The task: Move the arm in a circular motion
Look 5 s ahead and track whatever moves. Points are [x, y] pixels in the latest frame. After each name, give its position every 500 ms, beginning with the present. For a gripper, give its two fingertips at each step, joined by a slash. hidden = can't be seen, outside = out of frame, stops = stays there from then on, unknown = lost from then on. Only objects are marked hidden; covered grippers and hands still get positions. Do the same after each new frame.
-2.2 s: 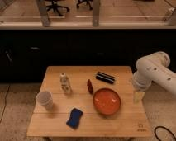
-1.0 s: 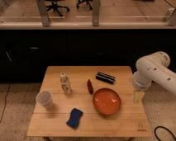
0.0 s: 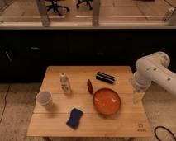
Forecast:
robot's right gripper: [136, 101]/[130, 81] [129, 104]/[123, 84] [122, 105]/[114, 85] [117, 105]/[109, 85] [112, 102]/[103, 83] [112, 100]/[104, 82] stops

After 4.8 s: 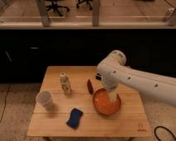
robot's right gripper: [112, 100]/[103, 82] [112, 100]/[103, 82] [107, 96]/[98, 78] [105, 91]/[97, 74] [108, 89]/[100, 73] [109, 86]/[103, 70] [114, 86]/[108, 70] [119, 86]/[113, 70] [127, 89]/[121, 73] [127, 93]/[120, 76] [125, 95]/[119, 77]

